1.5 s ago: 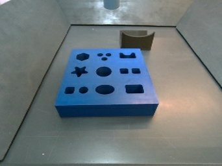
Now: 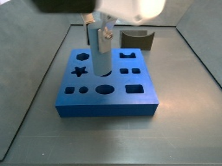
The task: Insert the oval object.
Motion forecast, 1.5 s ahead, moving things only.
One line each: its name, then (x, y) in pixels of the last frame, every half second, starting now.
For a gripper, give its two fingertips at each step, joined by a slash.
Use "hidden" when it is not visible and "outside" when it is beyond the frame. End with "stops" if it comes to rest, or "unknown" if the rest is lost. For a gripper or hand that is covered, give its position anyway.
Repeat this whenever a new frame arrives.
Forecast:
light blue oval peg: (101, 49) (98, 56) (101, 66) (108, 69)
robot gripper: (105, 52)/(94, 44) (98, 62)/(93, 51) (101, 72)/(99, 60) (106, 75)/(106, 62)

